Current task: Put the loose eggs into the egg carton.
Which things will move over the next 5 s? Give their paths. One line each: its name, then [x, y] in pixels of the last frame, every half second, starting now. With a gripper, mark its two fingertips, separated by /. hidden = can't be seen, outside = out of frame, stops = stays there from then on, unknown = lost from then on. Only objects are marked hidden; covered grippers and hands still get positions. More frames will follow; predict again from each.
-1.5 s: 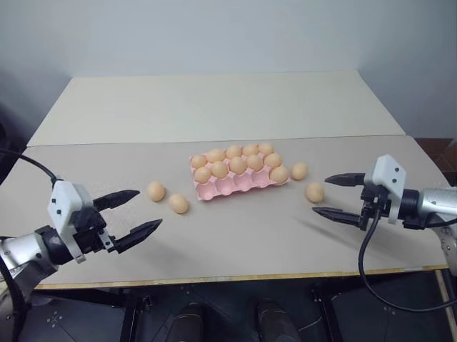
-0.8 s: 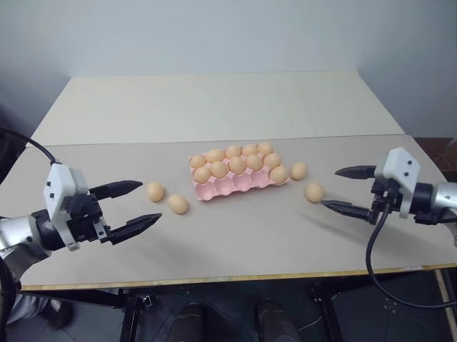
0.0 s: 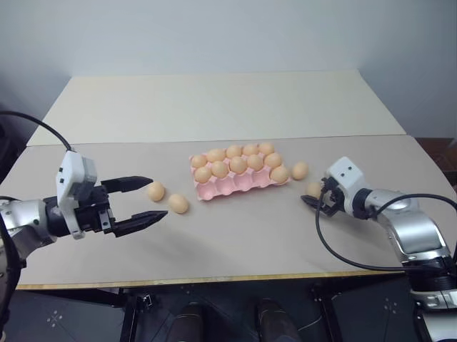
light brown egg: [314, 192] [288, 182] [261, 173] [260, 176] [260, 177] [260, 177] [259, 177] [258, 177] stops
light brown egg: [300, 171] hidden hidden hidden [298, 170] [295, 167] [288, 159] [285, 159] [290, 164] [291, 169] [284, 164]
left gripper: [154, 180]/[169, 212] [151, 173]/[166, 203] [148, 165]/[164, 194] [142, 169]/[158, 198] [136, 173]/[152, 200] [133, 176]/[149, 203] [132, 178]/[148, 206] [130, 178]/[146, 206] [128, 177]/[144, 205] stops
right gripper: [321, 180]/[301, 197] [294, 170]/[275, 186] [266, 161]/[249, 175] [289, 156]/[268, 174] [314, 154]/[292, 172] [315, 155]/[294, 170] [309, 154]/[291, 166] [305, 154]/[289, 166] [302, 153]/[286, 169] [298, 155]/[283, 173] [293, 160]/[281, 175]

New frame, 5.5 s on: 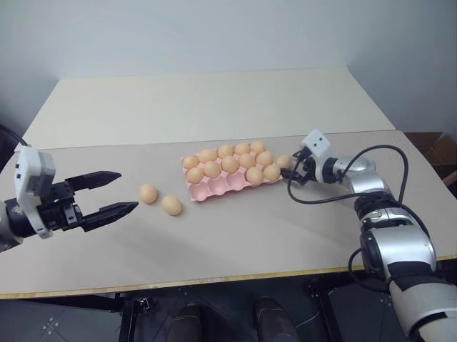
light brown egg: [255, 177] [255, 177] hidden hidden [260, 177] [262, 177] [264, 177] stops
light brown egg: [283, 163] [274, 163] [244, 164] [234, 175] [241, 181] [243, 181] [245, 181] stops
light brown egg: [171, 205] [172, 205] [174, 205] [175, 204] [177, 204] [179, 203] [181, 203] [183, 202] [185, 204] [201, 173] [228, 175]
light brown egg: [149, 193] [149, 193] [151, 192] [152, 191] [154, 191] [158, 191] [161, 192] hidden hidden hidden hidden
left gripper: [121, 175]/[139, 203] [122, 174]/[139, 202] [129, 171]/[145, 200] [129, 173]/[145, 201] [123, 177]/[139, 204] [147, 178]/[168, 201] [172, 180]/[197, 197] [179, 191]/[202, 203] [189, 194]/[202, 203] [207, 162]/[220, 172] [232, 164]/[244, 174]
right gripper: [292, 155]/[279, 170] [279, 154]/[266, 167] [249, 155]/[235, 171] [256, 161]/[241, 182] [306, 155]/[287, 183] [313, 164]/[296, 192] [321, 173]/[304, 202] [323, 173]/[304, 201] [325, 170]/[305, 197] stops

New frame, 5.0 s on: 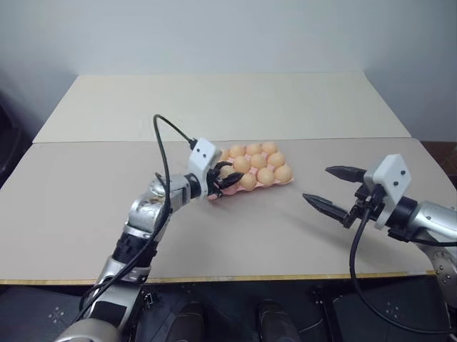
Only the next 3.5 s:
light brown egg: [228, 175] [226, 180] [224, 184] [226, 184] stops
light brown egg: hidden hidden [156, 191] [159, 191] [162, 191] [176, 190] [193, 189] [210, 187]
left gripper: [232, 164]/[244, 174] [177, 160]/[195, 176] [119, 177]/[141, 197] [136, 180]/[161, 190] [152, 182]/[181, 182] [170, 179]/[196, 183] [190, 175]/[214, 183] [211, 170]/[233, 183]
right gripper: [325, 169]/[302, 194] [326, 165]/[303, 190] [326, 164]/[305, 188] [325, 162]/[304, 188] [323, 160]/[303, 187] [326, 160]/[305, 187] [329, 160]/[306, 186] [333, 160]/[308, 186]

